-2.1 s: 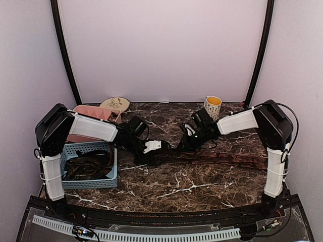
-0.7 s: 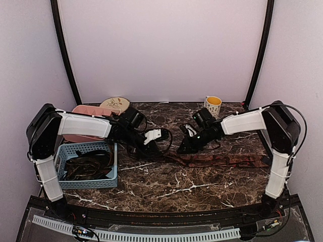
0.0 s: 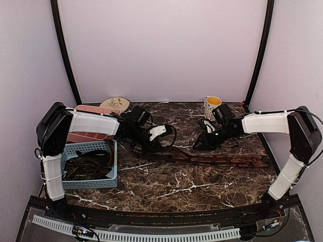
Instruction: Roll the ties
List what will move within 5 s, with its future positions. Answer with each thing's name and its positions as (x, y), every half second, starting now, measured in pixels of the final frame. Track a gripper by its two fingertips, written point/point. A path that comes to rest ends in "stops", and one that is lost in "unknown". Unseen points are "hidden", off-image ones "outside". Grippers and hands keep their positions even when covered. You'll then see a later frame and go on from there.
dark red patterned tie: (206, 160) (206, 160) (205, 160) (205, 160) (204, 160) (203, 160) (200, 158) (197, 156) (199, 160) (202, 163) (201, 163)
left gripper: (162, 152)/(164, 150) (154, 158)/(157, 156) (154, 155)/(163, 152) (154, 152)/(166, 149) (156, 149)/(164, 146) (158, 146)/(162, 144) (154, 126)/(156, 124) (158, 100)/(160, 97) (168, 130)/(170, 128) (166, 172)/(169, 170) (135, 148)/(144, 144)
right gripper: (192, 148)/(198, 150) (206, 151)/(213, 154) (201, 150)/(208, 153) (202, 151)/(210, 154) (213, 153)/(223, 157) (224, 155)/(236, 160) (236, 156)/(249, 162) (240, 137)/(250, 147) (221, 130)/(232, 138) (200, 143)/(212, 148) (186, 153)/(198, 156)

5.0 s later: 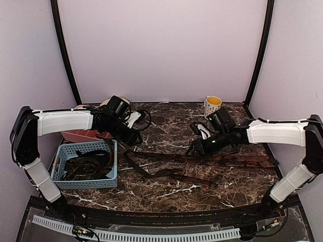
left gripper: (132, 146)/(142, 142) (124, 141)/(133, 136) (119, 134)/(126, 129) (118, 131)/(125, 127) (120, 131)/(127, 124) (126, 135)/(136, 126) (136, 141)/(150, 129) (140, 151)/(152, 143) (142, 166)/(156, 160) (138, 166)/(151, 159) (135, 159)/(147, 151)
right gripper: (185, 154)/(197, 157) (147, 158)/(156, 163) (132, 170)/(141, 177) (133, 160)/(138, 165) (139, 133)/(141, 135) (151, 120)/(152, 122) (168, 133)/(169, 135) (186, 132)/(189, 140) (194, 146)/(208, 155) (169, 170)/(181, 176) (160, 181)/(168, 189)

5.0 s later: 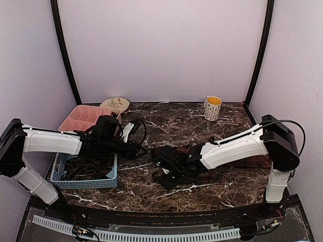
dark red patterned tie: (207, 162) (206, 161) (203, 157) (213, 157) (214, 158) (213, 159) (206, 160) (200, 160) stops
left gripper: (135, 159)/(148, 152) (129, 149)/(141, 140) (129, 146)/(142, 136) (156, 153)/(166, 147) (175, 151)/(186, 145) (175, 156)/(183, 151) (154, 160)/(159, 157) (132, 160)/(140, 156) (129, 149)/(143, 141) (136, 144)/(150, 134) (150, 154)/(161, 148)
right gripper: (161, 183)/(170, 190) (145, 162)/(149, 166) (173, 110)/(174, 112) (221, 124)/(222, 127) (233, 135)/(234, 138) (231, 140)/(232, 143) (227, 145)/(233, 154) (208, 158)/(218, 169) (190, 180)/(199, 187) (191, 170)/(196, 174) (189, 130)/(191, 133)

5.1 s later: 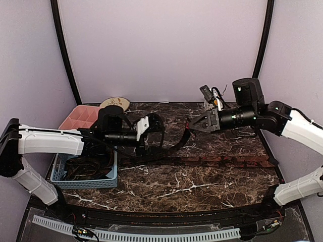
dark red patterned tie: (198, 159) (198, 159) (198, 160) (198, 161) (198, 162) (197, 162) (186, 164) stops
left gripper: (152, 155)/(163, 150) (174, 146)/(178, 132) (192, 137)/(192, 121) (195, 139)/(196, 136) (194, 150)/(196, 148) (169, 146)/(171, 144) (162, 149)/(164, 146) (182, 157)/(185, 154) (193, 166)/(195, 164) (192, 166)/(195, 164) (189, 166)/(192, 164)
right gripper: (189, 125)/(190, 127) (191, 124)/(192, 126) (196, 123)/(197, 126) (213, 125)/(218, 131) (227, 146)/(239, 154) (206, 159)/(217, 164) (174, 166)/(178, 170) (209, 143)/(220, 151) (218, 161)/(229, 167) (216, 163)/(225, 168) (211, 164)/(220, 169)

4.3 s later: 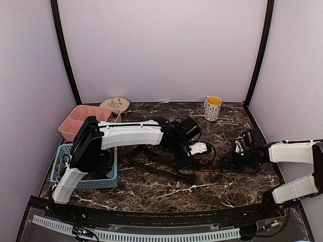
dark red patterned tie: (188, 165) (186, 166) (185, 166) (184, 166) (184, 166) (184, 166) (185, 167) (186, 167) (190, 166) (198, 166) (202, 166)
left gripper: (192, 166)/(195, 164) (190, 166)/(193, 164) (188, 166)/(191, 164) (186, 166)/(189, 163) (189, 166)/(192, 163) (189, 168)/(192, 165) (191, 169)/(194, 166) (193, 169)/(196, 166) (186, 165)/(191, 163) (173, 158)/(181, 156) (160, 157)/(168, 154)
right gripper: (218, 162)/(227, 168) (213, 163)/(221, 169) (208, 165)/(216, 169) (204, 165)/(212, 170) (203, 166)/(210, 171) (203, 167)/(210, 171) (207, 167)/(213, 171) (209, 167)/(216, 171) (221, 164)/(228, 170) (239, 164)/(246, 170) (245, 161)/(253, 167)

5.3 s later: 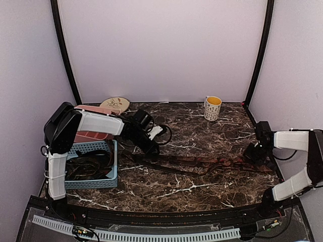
dark red patterned tie: (202, 163) (203, 162) (203, 162) (203, 161) (203, 161) (203, 160) (202, 156) (208, 164) stops
left gripper: (152, 159)/(159, 155) (167, 163)/(175, 160) (171, 167)/(180, 164) (170, 164)/(180, 160) (165, 156)/(177, 151) (160, 148)/(175, 141) (158, 157)/(168, 153) (158, 172)/(169, 168) (175, 178)/(185, 174) (174, 178)/(184, 175) (171, 174)/(182, 170)
right gripper: (243, 157)/(251, 161) (252, 151)/(256, 155) (253, 154)/(259, 158) (249, 154)/(256, 161) (241, 154)/(250, 163) (233, 153)/(244, 165) (237, 148)/(250, 161) (246, 148)/(258, 161) (236, 141)/(250, 152) (235, 138)/(248, 150) (235, 138)/(248, 149)

